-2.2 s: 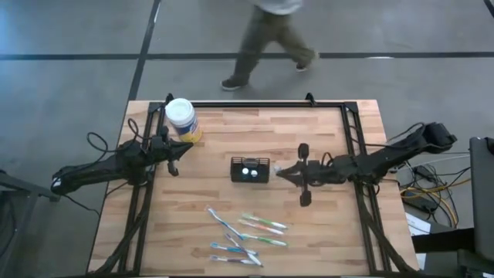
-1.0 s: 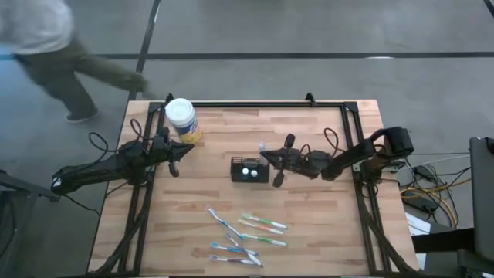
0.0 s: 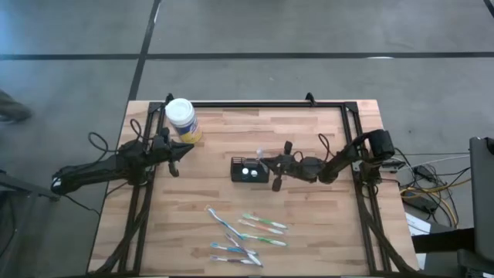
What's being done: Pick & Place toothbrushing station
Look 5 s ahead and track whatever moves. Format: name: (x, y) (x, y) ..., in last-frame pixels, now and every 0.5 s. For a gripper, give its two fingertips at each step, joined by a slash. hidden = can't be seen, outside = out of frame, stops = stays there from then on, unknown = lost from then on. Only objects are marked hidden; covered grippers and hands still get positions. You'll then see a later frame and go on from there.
blue and white toothbrush: (225, 224) (225, 224) (225, 224) (225, 224) (225, 224) (225, 224) (225, 224) (225, 224) (225, 224) (226, 213) (226, 203)
robot's left gripper: (193, 145)/(194, 146) (193, 145)/(193, 145) (193, 145)/(193, 145) (193, 145)/(193, 145) (193, 145)/(193, 145) (196, 153)/(196, 153) (201, 169)/(201, 169) (215, 208)/(210, 216) (221, 214)/(215, 224) (224, 214)/(218, 221) (219, 209)/(219, 210)
robot's right gripper: (260, 159)/(260, 159) (259, 162)/(261, 158) (264, 161)/(266, 153) (295, 152)/(296, 149) (306, 157)/(306, 157) (309, 162)/(309, 162) stops

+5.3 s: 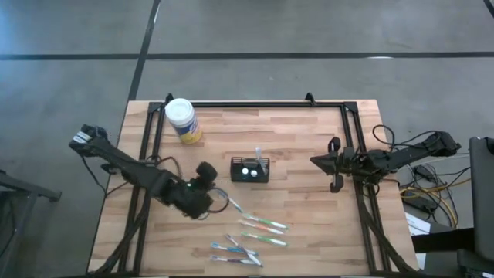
blue and white toothbrush: (226, 196) (223, 173) (229, 171) (231, 169) (232, 167) (228, 164) (236, 167) (254, 161) (262, 161) (252, 159) (241, 160)
robot's left gripper: (215, 184)/(215, 185) (214, 162)/(214, 162) (218, 160)/(218, 160) (219, 156)/(219, 156) (219, 153)/(219, 154) (220, 155)/(219, 156) (198, 156)/(199, 164) (192, 169)/(192, 177) (191, 167)/(191, 167) (204, 157)/(204, 164) (220, 155)/(221, 168)
robot's right gripper: (310, 159)/(310, 159) (286, 166)/(286, 163) (250, 173)/(249, 161) (235, 174)/(233, 165) (234, 176)/(232, 169) (234, 173)/(234, 173) (240, 172)/(240, 171) (256, 166)/(256, 165) (261, 163)/(261, 162) (248, 160)/(248, 159) (236, 161)/(236, 160)

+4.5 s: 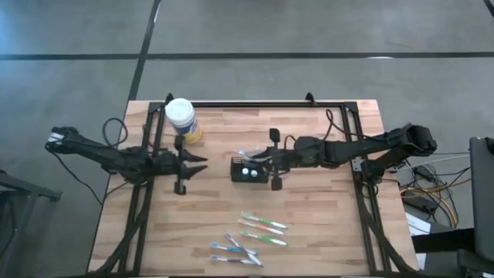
blue and white toothbrush: (252, 159) (241, 160) (235, 161) (235, 161) (231, 158) (219, 157) (216, 155) (227, 156) (239, 158) (241, 162) (239, 164)
robot's left gripper: (204, 157)/(204, 164) (220, 155)/(221, 168) (229, 151)/(230, 164) (233, 152)/(234, 160) (235, 157)/(235, 159) (214, 152)/(214, 153) (215, 154)/(215, 155) (232, 149)/(232, 150) (242, 154)/(242, 155) (245, 159)/(245, 160) (243, 159)/(243, 162)
robot's right gripper: (248, 160)/(248, 159) (236, 161)/(236, 160) (234, 162)/(234, 161) (234, 162)/(234, 160) (234, 163)/(234, 160) (248, 158)/(248, 145) (287, 147)/(287, 146) (292, 159)/(292, 159) (291, 163)/(291, 163) stops

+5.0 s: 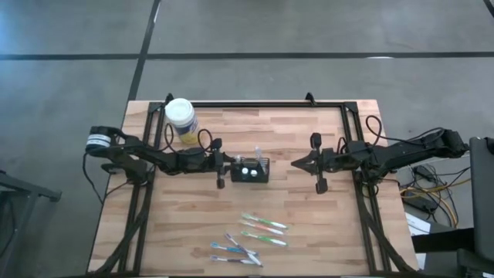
robot's left gripper: (243, 159)/(243, 162) (242, 155)/(243, 165) (224, 147)/(226, 160) (199, 154)/(200, 158) (194, 163)/(194, 163) stops
robot's right gripper: (291, 163)/(291, 163) (291, 164)/(291, 164) (293, 168)/(293, 168) (294, 168)/(294, 167) (293, 170)/(293, 170) (294, 180)/(294, 180) (284, 196)/(284, 196) (258, 223)/(258, 216) (256, 222)/(256, 213) (255, 223)/(256, 215) (258, 223)/(259, 216)

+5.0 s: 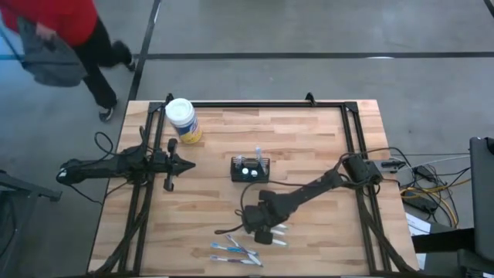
green and white toothbrush: (265, 221) hidden hidden hidden (259, 182) (260, 170) (260, 159) (259, 163) stops
robot's right gripper: (258, 223)/(259, 216) (258, 222)/(259, 216) (258, 215)/(258, 215) (253, 201)/(253, 201) (265, 175)/(265, 175) (271, 159)/(271, 159) (259, 158)/(259, 158) (257, 160)/(257, 160) (259, 166)/(259, 166) (259, 168)/(259, 167) (257, 170)/(260, 163)

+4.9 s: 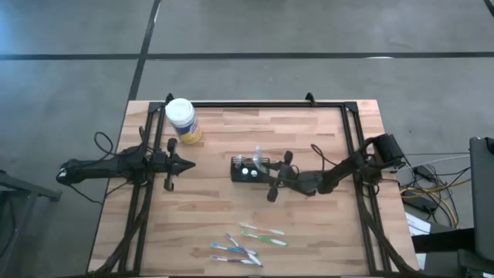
orange and white toothbrush: (262, 229) (262, 229) (262, 229) (262, 229) hidden hidden hidden (262, 229) (262, 229) hidden (256, 209)
robot's right gripper: (257, 170)/(260, 164) (263, 165)/(266, 158) (295, 162)/(295, 161) (303, 175)/(303, 175) (299, 192)/(299, 191) (275, 218)/(276, 215) (261, 231)/(262, 220) (264, 233)/(265, 223) (265, 234)/(265, 225) (267, 227)/(267, 226) (258, 208)/(258, 208)

